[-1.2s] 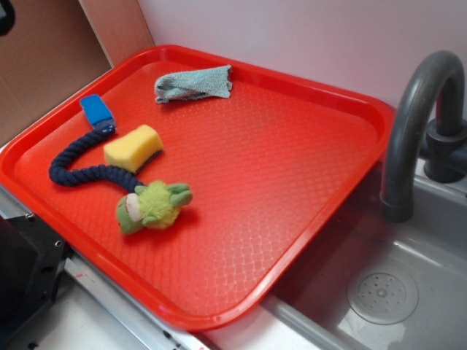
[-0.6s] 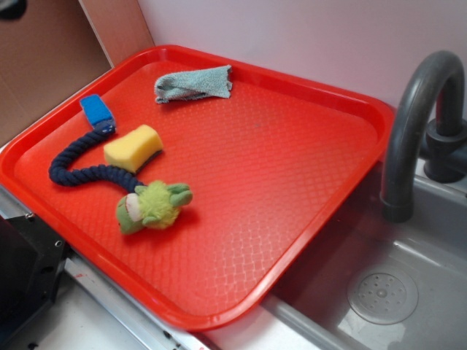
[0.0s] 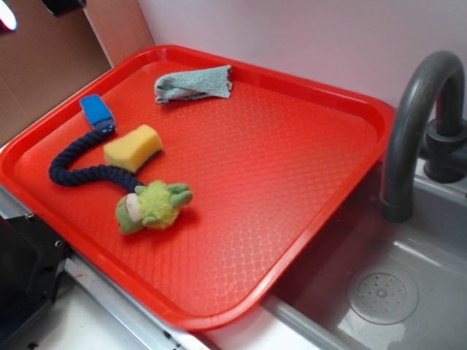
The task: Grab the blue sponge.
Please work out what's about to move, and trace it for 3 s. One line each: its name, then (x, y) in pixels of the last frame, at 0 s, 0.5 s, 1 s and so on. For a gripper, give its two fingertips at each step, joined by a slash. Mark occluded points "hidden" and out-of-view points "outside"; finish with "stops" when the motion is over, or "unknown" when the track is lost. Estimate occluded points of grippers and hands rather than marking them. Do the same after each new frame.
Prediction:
blue sponge: (97, 112) (97, 112) (97, 112) (103, 109) (104, 109) (92, 100) (79, 56)
robot's right gripper: (2, 22)/(59, 4) (37, 54)/(88, 35) (59, 86)/(107, 72) (75, 111)/(120, 99) (84, 120)/(115, 112) (72, 103)/(103, 98) (70, 11)/(101, 1)

